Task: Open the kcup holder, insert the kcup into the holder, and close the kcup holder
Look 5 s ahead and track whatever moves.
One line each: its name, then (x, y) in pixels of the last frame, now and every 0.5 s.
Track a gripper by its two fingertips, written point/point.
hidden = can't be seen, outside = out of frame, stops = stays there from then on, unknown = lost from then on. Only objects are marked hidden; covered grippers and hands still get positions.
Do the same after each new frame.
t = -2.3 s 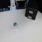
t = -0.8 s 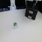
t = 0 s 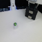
black k-cup holder drawer with silver handle: (32, 11) (32, 11) (32, 11) (32, 11) (32, 11) (31, 12) (31, 14) (31, 14) (30, 15) (30, 16) (30, 16)
robot gripper: (29, 8)/(35, 10) (29, 9)/(34, 11) (29, 11)/(34, 13) (29, 12)/(34, 13) (29, 12)/(33, 13) (28, 14)/(33, 15) (27, 16)/(32, 18) (27, 18)/(32, 20) (26, 19)/(31, 22) (26, 20)/(32, 23) (25, 18)/(31, 23)

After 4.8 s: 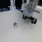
robot gripper: (25, 20)/(32, 24) (24, 17)/(30, 23) (22, 16)/(26, 23) (20, 17)/(23, 24) (18, 18)/(20, 25) (16, 19)/(17, 27) (15, 21)/(15, 29) (15, 22)/(15, 29) (15, 23)/(15, 28) (15, 23)/(15, 27) (15, 23)/(15, 26)

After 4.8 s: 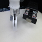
white k-cup with green lid: hidden hidden (16, 25) (20, 18) (24, 12) (27, 10) (30, 8) (32, 9) (31, 10) (32, 10) (31, 11)
robot gripper: (15, 23)/(15, 26) (15, 23)/(15, 26) (16, 22)/(16, 25) (19, 15)/(20, 18) (23, 9)/(25, 12) (26, 7)/(29, 9) (29, 6)/(32, 7) (31, 6)/(34, 8) (30, 8)/(33, 9) (30, 8)/(34, 9) (30, 8)/(33, 10)

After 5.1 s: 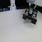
white k-cup with green lid: (31, 11) (31, 11) (31, 12) (31, 13) (31, 13) (30, 14) (30, 14) (30, 14) (30, 14) hidden hidden
robot gripper: (30, 8)/(33, 10) (30, 8)/(33, 10) (30, 10)/(33, 11) (29, 10)/(33, 12) (29, 10)/(34, 11) (29, 9)/(35, 11) (27, 10)/(35, 12) (26, 11)/(33, 13) (25, 15)/(32, 19) (24, 19)/(32, 23) (25, 21)/(32, 23)

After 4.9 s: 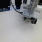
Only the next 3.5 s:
black k-cup holder drawer with silver handle: (30, 16) (30, 15) (31, 15) (31, 14) (31, 13) (32, 12) (32, 12) (32, 11)
robot gripper: (24, 21)/(32, 24) (26, 20)/(32, 22) (27, 20)/(34, 21) (29, 18)/(35, 19) (30, 17)/(36, 17) (32, 15)/(37, 15) (33, 14)/(38, 14) (34, 13)/(39, 12)

